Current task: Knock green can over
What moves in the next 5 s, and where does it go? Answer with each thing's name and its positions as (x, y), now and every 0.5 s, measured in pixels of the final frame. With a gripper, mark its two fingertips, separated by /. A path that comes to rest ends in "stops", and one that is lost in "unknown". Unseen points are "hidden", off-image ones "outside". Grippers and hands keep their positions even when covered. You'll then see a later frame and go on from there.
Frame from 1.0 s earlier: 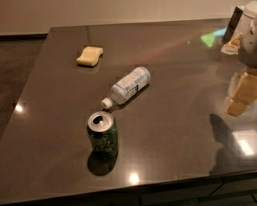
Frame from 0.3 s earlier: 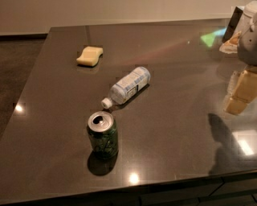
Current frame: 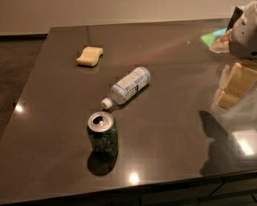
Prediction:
green soda can: (103, 136) (103, 136) (103, 136) (103, 136) (103, 136) (103, 136) (103, 136) (103, 136) (102, 136) (106, 129) (111, 118)
robot gripper: (217, 110)/(210, 49) (195, 111)/(189, 49) (172, 122)/(167, 53) (148, 142)/(145, 65) (127, 158)/(126, 76) (111, 169)/(112, 87) (105, 173)/(109, 93) (100, 169)/(106, 102) (97, 152)/(103, 115) (100, 144)/(107, 109) (105, 132)/(112, 99)

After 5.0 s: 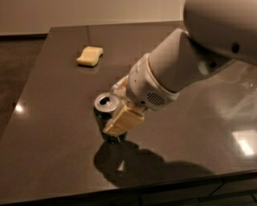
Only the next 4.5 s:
green soda can: (111, 118) (117, 112) (120, 111) (121, 114) (120, 118) (119, 120) (121, 119) (121, 118) (121, 115) (106, 136)
robot gripper: (105, 132)/(112, 99) (115, 126)/(117, 94) (120, 126)/(120, 95) (123, 130)/(122, 98) (123, 135)/(122, 103) (123, 135)/(122, 104) (125, 134)/(123, 104) (125, 132)/(123, 103) (124, 130)/(122, 102) (129, 146)/(117, 94)

